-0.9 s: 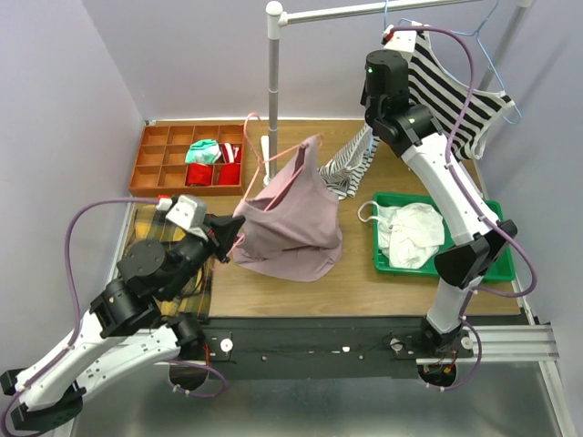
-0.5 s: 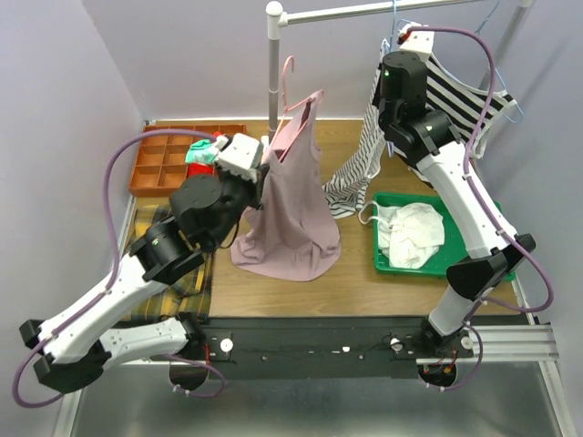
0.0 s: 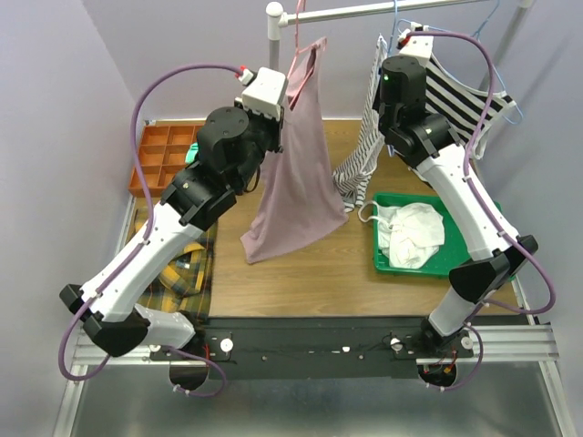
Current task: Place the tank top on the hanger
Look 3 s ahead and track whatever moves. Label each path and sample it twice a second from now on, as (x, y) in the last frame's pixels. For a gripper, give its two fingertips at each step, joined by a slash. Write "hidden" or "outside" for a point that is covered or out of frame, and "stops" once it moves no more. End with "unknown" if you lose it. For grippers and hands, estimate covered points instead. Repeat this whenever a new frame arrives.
pink tank top: (295, 171) (294, 172) (296, 164) (302, 161) (301, 161) (300, 167) (299, 167)
pink hanger: (297, 75) (292, 90) (297, 79) (312, 67) (311, 69) (309, 86) (307, 93)
blue wire hanger: (390, 76) (389, 74) (388, 71) (387, 70) (387, 71) (378, 79) (373, 77)
robot's left gripper: (280, 108)/(280, 108) (278, 111)/(278, 111) (271, 114)/(271, 114) (294, 99)/(294, 99) (295, 98)/(295, 98) (273, 96)/(304, 103) (248, 136)/(283, 143)
robot's right gripper: (388, 88)/(393, 89) (390, 89)/(394, 90) (394, 90)/(399, 91) (392, 93)/(397, 94) (392, 96)/(397, 97) (373, 97)/(395, 101) (379, 121)/(413, 128)

